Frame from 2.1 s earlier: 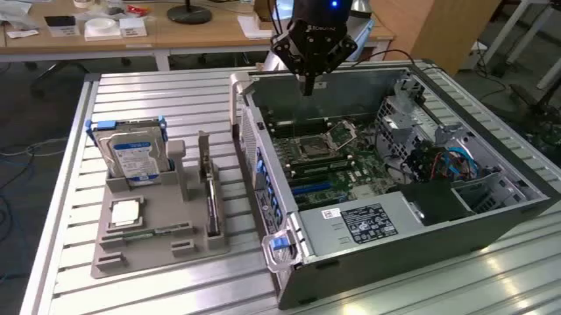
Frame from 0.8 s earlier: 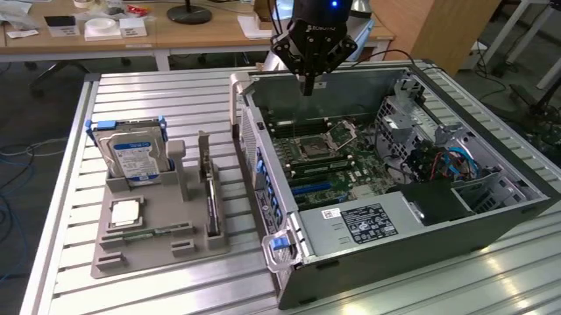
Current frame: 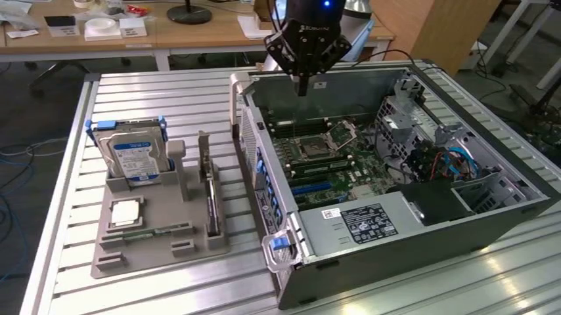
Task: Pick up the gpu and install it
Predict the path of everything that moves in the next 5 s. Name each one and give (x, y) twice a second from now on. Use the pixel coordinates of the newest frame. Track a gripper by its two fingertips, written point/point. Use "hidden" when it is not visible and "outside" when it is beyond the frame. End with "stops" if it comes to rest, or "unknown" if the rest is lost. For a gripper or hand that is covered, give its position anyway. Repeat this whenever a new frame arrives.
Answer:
gripper: (299, 93)/(299, 93) (292, 93)/(292, 93) (285, 94)/(285, 94) (275, 95)/(275, 95) (265, 95)/(265, 95) (254, 96)/(254, 96) (244, 96)/(244, 96) (233, 97)/(233, 97) (222, 97)/(222, 97) (211, 98)/(211, 98) (203, 98)/(203, 98)

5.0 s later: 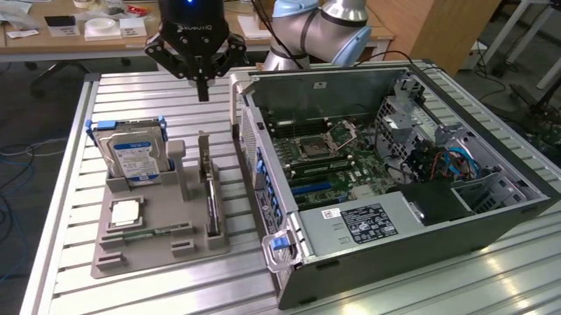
gripper: (203, 98)/(203, 98) (201, 99)/(201, 99) (200, 99)/(200, 99) (200, 102)/(200, 102) (201, 108)/(200, 108) (201, 115)/(201, 115) (200, 122)/(200, 122) (200, 127)/(200, 127) stops

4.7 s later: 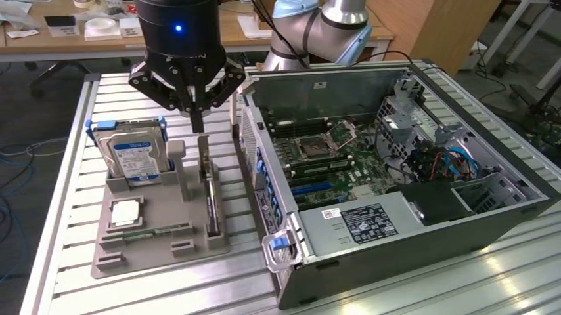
gripper: (198, 129)/(198, 129) (198, 129)/(198, 129) (198, 129)/(198, 129) (205, 129)/(191, 130) (210, 128)/(186, 130) (210, 129)/(186, 131) (211, 134)/(187, 136) (211, 139)/(187, 141) (211, 143)/(188, 145) (212, 148)/(189, 150) (212, 152)/(190, 154)

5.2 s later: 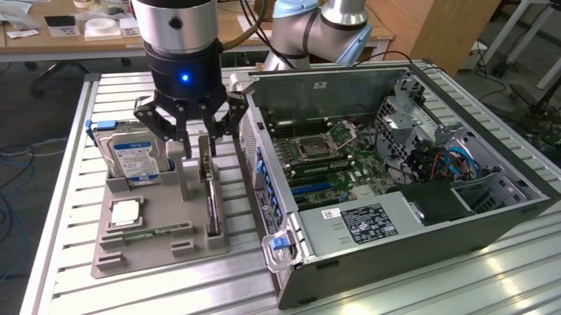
gripper: (212, 154)/(190, 156) (212, 157)/(190, 159) (212, 157)/(191, 160) (213, 159)/(191, 161) (213, 163)/(192, 165) (214, 163)/(192, 166) (214, 167)/(193, 169) (215, 169)/(194, 171) (217, 170)/(196, 172) (217, 174)/(196, 176) (217, 176)/(197, 179)

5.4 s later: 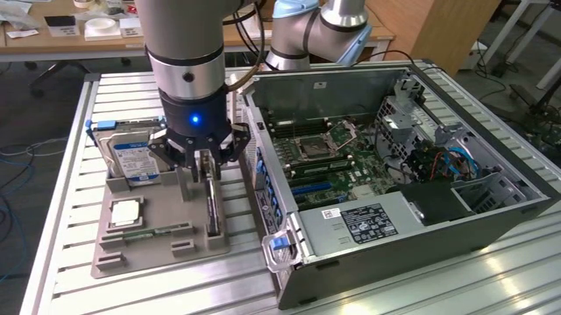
gripper: (217, 177)/(197, 179) (218, 180)/(197, 182) (218, 183)/(198, 186) (218, 184)/(198, 187) (218, 186)/(199, 189) (219, 188)/(200, 190) (220, 191)/(200, 193) (220, 193)/(201, 195) stops

